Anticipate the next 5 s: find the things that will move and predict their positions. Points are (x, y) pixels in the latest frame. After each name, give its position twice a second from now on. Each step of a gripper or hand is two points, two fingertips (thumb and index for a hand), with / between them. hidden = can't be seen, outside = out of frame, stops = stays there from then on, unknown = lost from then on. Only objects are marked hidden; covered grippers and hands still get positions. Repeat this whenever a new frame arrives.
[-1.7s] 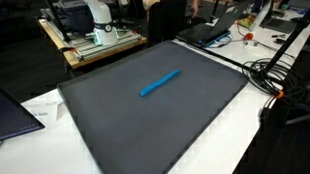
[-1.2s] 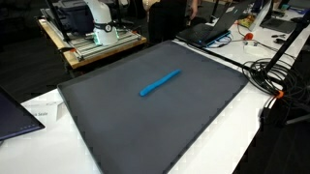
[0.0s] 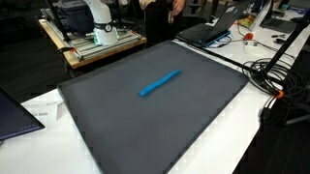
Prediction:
human hand: (171, 6)/(172, 14) outside outside outside outside outside outside outside outside (170, 5)/(171, 13) (177, 4)/(178, 10)

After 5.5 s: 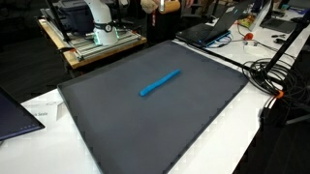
wooden roller with handle: (170, 2) (184, 12) (188, 16) (196, 30) (199, 47) (196, 57) (190, 63) (184, 68) (179, 71) (175, 72) (171, 73)
human hand: (186, 2)/(187, 7) outside outside (177, 5)/(177, 11) (179, 6)/(179, 12) (180, 7)/(180, 13) (180, 6)/(180, 12) (180, 6)/(180, 12) outside outside outside
gripper: outside outside outside (199, 4)/(205, 2) (202, 25)/(209, 23) (198, 34)/(204, 33) (192, 41)/(199, 40) (184, 46)/(192, 45) (178, 50)/(186, 48) (173, 51)/(181, 48) (170, 53)/(178, 50)

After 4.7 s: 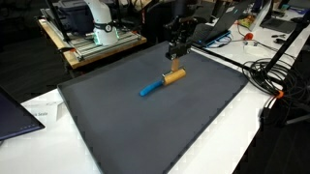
wooden roller with handle: (174, 72) (169, 73) (164, 77) (161, 81) (160, 83) (158, 87) (155, 91) (150, 89) (148, 82) (149, 74) (150, 66)
gripper: (173, 52)/(181, 49) (168, 54)/(176, 51) (162, 60)/(170, 56) (156, 65)/(165, 60) (151, 69)/(160, 63) (146, 77)/(155, 69) (140, 83)/(149, 75) (131, 80)/(142, 72) (129, 66)/(139, 59) (136, 53)/(146, 47) (138, 42)/(148, 39)

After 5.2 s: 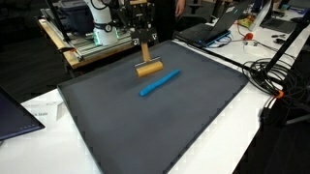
wooden roller with handle: (148, 63) (149, 62) (152, 60) (160, 55) (167, 49) (175, 44) (183, 43) (191, 41) (193, 46) (191, 51) (183, 52)
human hand: (176, 10)/(176, 16) (177, 10)/(177, 16) (180, 10)/(180, 16) (182, 9)/(182, 15) (185, 8)/(185, 15) (186, 8)/(186, 14) outside outside (185, 7)/(186, 14) (185, 8)/(185, 15) outside
gripper: (138, 38)/(147, 36) (138, 38)/(148, 36) (143, 38)/(152, 35) (153, 33)/(162, 31) (161, 26)/(170, 25) (172, 16)/(181, 16) (181, 15)/(189, 16) (191, 17)/(196, 17) (196, 22)/(199, 22) (194, 30)/(196, 27) (186, 28)/(184, 25)

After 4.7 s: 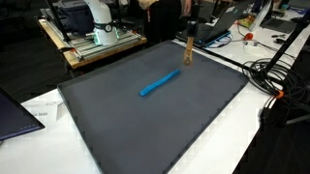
wooden roller with handle: (189, 53) (178, 51) (176, 52) (175, 54) (172, 58) (170, 63) (170, 66) (170, 68) stops
gripper: (192, 30)/(192, 27) (182, 26)/(178, 23) (179, 26)/(174, 23) (182, 33)/(176, 30) (178, 40)/(172, 37) (177, 45)/(170, 41) (177, 50)/(171, 46) (178, 50)/(171, 47) (179, 50)/(173, 47) stops

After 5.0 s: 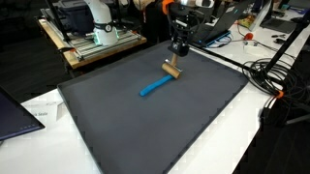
wooden roller with handle: (172, 67) (173, 67) (175, 66) (176, 66) (177, 65) (178, 64) (181, 63) (184, 60) (190, 55) (191, 54) (189, 57)
gripper: (181, 50)/(174, 46) (182, 50)/(175, 46) (183, 50)/(176, 46) (184, 49)/(178, 46) (185, 49)/(179, 45) (186, 48)/(180, 44) (188, 47)/(182, 43) (191, 45)/(185, 42) (197, 37)/(190, 34) (196, 36)/(190, 32) (191, 39)/(188, 34)

